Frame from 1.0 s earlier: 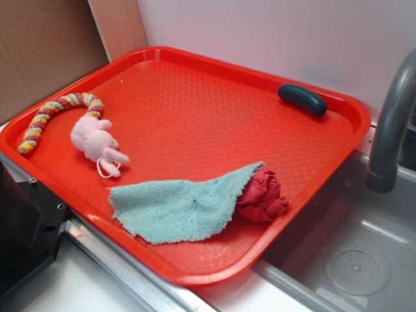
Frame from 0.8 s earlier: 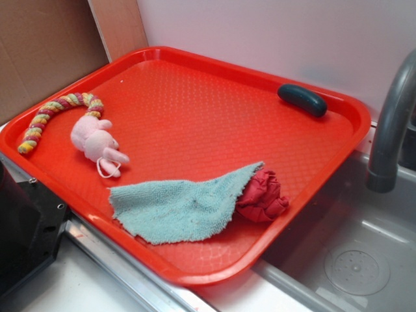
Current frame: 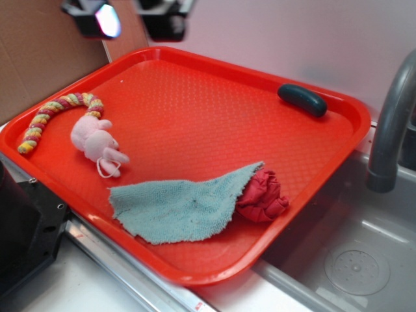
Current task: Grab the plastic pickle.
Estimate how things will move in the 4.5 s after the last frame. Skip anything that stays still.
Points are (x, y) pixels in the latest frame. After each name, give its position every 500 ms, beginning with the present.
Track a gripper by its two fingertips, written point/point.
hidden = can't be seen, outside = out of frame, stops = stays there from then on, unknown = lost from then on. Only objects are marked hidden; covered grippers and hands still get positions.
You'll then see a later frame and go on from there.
dark green plastic pickle: (302, 99) (302, 99) (302, 99) (302, 99) (302, 99) (302, 99) (303, 101) (304, 103) (280, 109) (213, 32)
robot's right gripper: (113, 41)/(165, 41) (169, 65)/(223, 57) (169, 65)/(223, 57) (206, 73)/(260, 65) (241, 86)/(293, 76) (258, 90)/(310, 83) (270, 101)/(320, 99) (278, 113)/(316, 113) (259, 114)/(291, 117) (172, 23)/(202, 28)

